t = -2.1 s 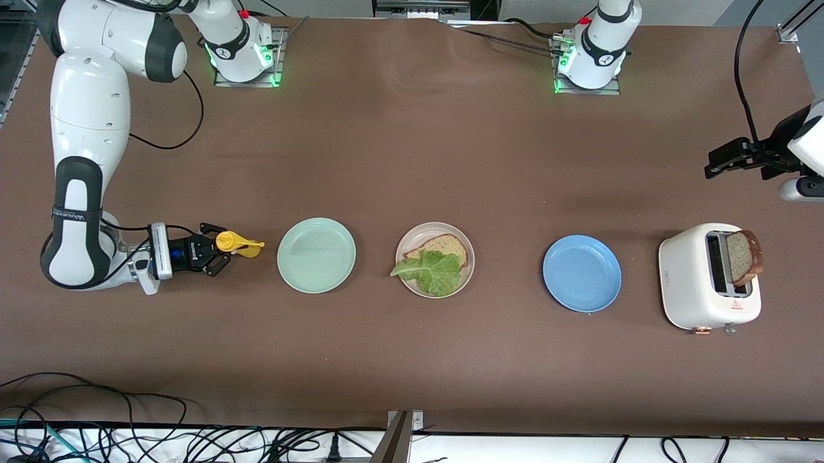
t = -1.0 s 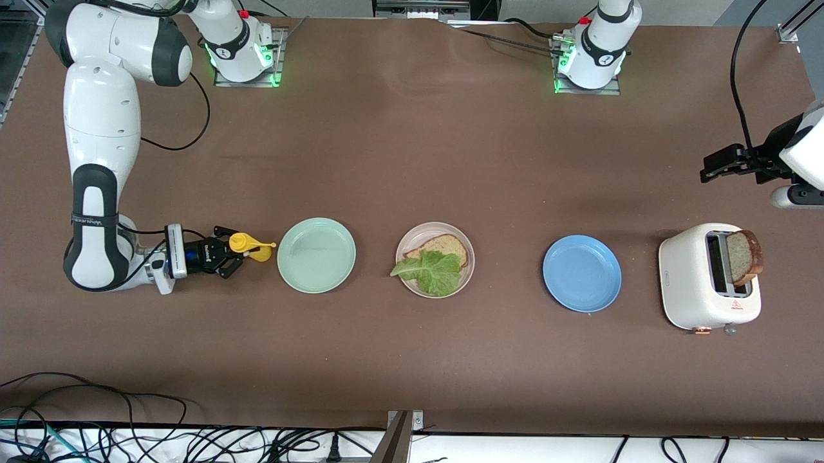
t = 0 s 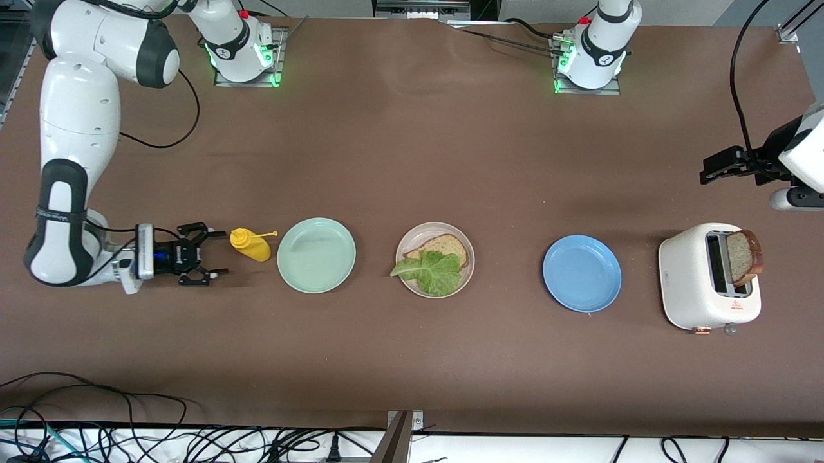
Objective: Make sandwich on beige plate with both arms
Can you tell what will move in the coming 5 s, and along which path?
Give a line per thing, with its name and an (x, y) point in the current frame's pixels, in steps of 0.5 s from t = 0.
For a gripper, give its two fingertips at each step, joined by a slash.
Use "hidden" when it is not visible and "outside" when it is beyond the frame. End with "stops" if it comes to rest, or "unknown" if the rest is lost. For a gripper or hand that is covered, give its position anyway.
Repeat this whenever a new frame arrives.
robot's left gripper: (703, 178)/(754, 179) (703, 179)/(755, 181) (705, 180)/(756, 181) (703, 180)/(755, 181) (705, 180)/(757, 181) (723, 189)/(775, 188) (764, 226)/(812, 223) (741, 263)/(784, 262) (735, 268)/(771, 267) (745, 264)/(753, 265) (756, 262)/(761, 262)
robot's right gripper: (227, 268)/(225, 234) (189, 268)/(187, 231) (162, 265)/(159, 225) (144, 252)/(147, 212) (122, 233)/(138, 194) (97, 212)/(135, 181) (94, 176)/(139, 163) (85, 164)/(134, 162) (84, 151)/(134, 153) (90, 150)/(139, 153) (100, 151)/(147, 153)

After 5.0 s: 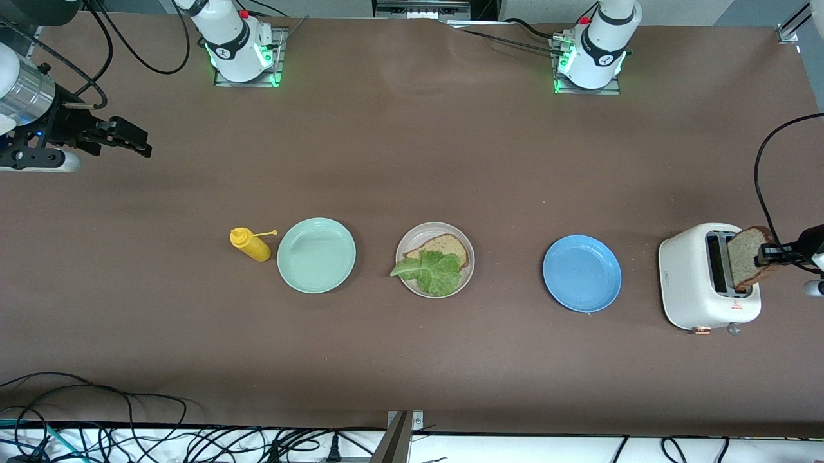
toasted bread slice: (751, 258) (757, 258) (690, 261) (594, 264) (496, 269) (445, 271) (436, 272) (434, 272) (433, 270) (437, 271) (440, 272)
robot's left gripper: (757, 262)/(761, 262) (768, 260)/(773, 260) (723, 263)/(728, 263) (605, 265)/(608, 264) (501, 273)/(503, 272) (459, 275)/(461, 273) (451, 278)/(452, 276) (445, 275)/(447, 273) (447, 277)/(457, 268) (470, 275)/(488, 265) (506, 278)/(532, 271)

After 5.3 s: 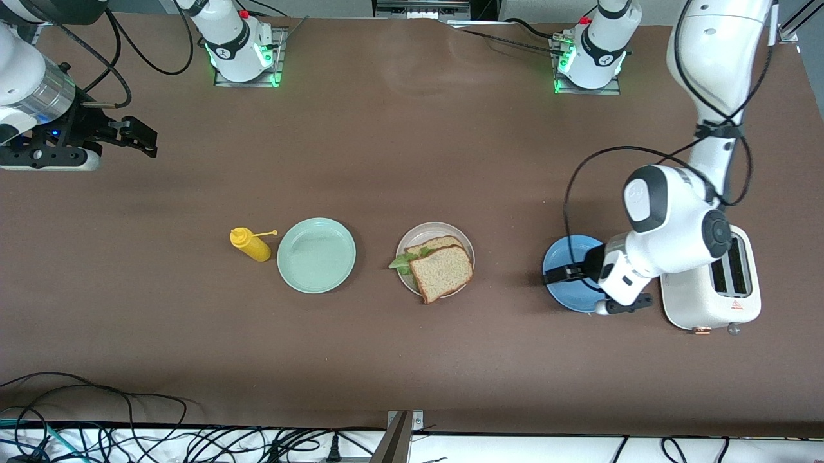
robot's left gripper: (544, 280)/(574, 276) (606, 277)/(645, 276) (643, 257)/(688, 260) (682, 214)/(734, 219) (702, 179)/(757, 183) (705, 144)/(759, 149) (708, 140)/(763, 145) (701, 142)/(755, 147) stops
robot's right gripper: (101, 153)/(152, 153) (100, 152)/(151, 154) (100, 152)/(151, 153) (100, 152)/(150, 153) (101, 152)/(151, 153) (98, 152)/(148, 154) (94, 153)/(145, 153) (70, 163)/(121, 166) stops

